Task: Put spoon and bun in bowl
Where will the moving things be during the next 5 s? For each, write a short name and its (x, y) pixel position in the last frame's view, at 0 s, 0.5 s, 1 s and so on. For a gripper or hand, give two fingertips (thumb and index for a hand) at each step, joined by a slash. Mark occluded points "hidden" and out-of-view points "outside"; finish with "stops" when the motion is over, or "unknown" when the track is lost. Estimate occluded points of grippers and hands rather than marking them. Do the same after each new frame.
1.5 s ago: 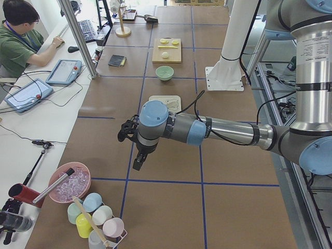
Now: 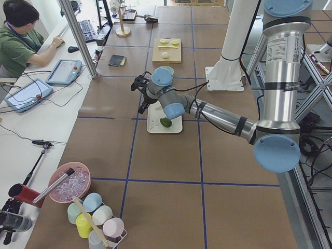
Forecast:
white spoon: (168, 106) (168, 106) (168, 106) (168, 106) (168, 106) (168, 106) (167, 103) (165, 90) (164, 81) (162, 76) (162, 75)
robot's left gripper: (141, 112)/(150, 100) (154, 112)/(157, 100) (157, 108)/(157, 102) (160, 108)/(160, 102) (163, 109)/(163, 103) (163, 110)/(163, 105) (163, 107)/(163, 106) (162, 95)/(161, 93) (159, 79)/(158, 77) (160, 75)/(159, 73) (163, 75)/(161, 69)

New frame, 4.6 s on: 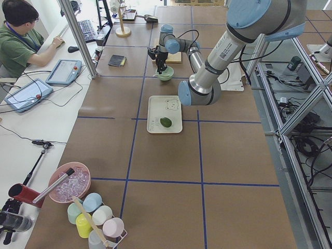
round white bun: hidden hidden hidden hidden hidden (165, 55) (165, 55) (165, 55) (165, 56) (165, 62) (166, 67)
person's hand: (60, 38)/(64, 41) (60, 38)/(64, 41) (60, 38)/(64, 41) (60, 38)/(64, 41) (60, 38)/(64, 41) (60, 38)/(64, 41) (57, 38)/(61, 39) (53, 38)/(58, 37) stops
robot's left gripper: (160, 75)/(159, 73) (163, 76)/(161, 69) (148, 83)/(152, 74) (131, 113)/(140, 103) (138, 163)/(146, 147) (156, 187)/(161, 167) (159, 188)/(163, 168) (159, 188)/(163, 168) (158, 187)/(163, 168) (158, 186)/(162, 167) (157, 184)/(161, 165)
robot's right gripper: (162, 1)/outside (162, 0)/outside (160, 6)/(157, 3) (158, 16)/(155, 13) (161, 28)/(159, 25) (167, 41)/(165, 36) (169, 52)/(167, 47) (168, 56)/(167, 51) (167, 55)/(167, 54) (167, 59)/(167, 58) (168, 69)/(168, 68)

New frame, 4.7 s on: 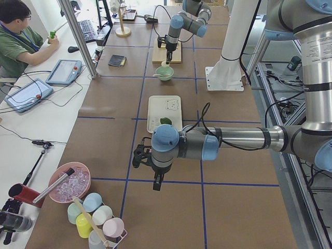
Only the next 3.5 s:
round white bun: (165, 64) (167, 70) (168, 74) stops
robot's left gripper: (157, 186)/(162, 166) (157, 184)/(161, 165) (159, 188)/(164, 168) (163, 190)/(166, 171) (162, 186)/(164, 167) stops
robot's right gripper: (167, 63)/(167, 63) (169, 70)/(168, 67) (167, 62)/(166, 55) (159, 36)/(156, 31) (159, 15)/(155, 10) (171, 4)/outside (176, 3)/outside (176, 3)/outside

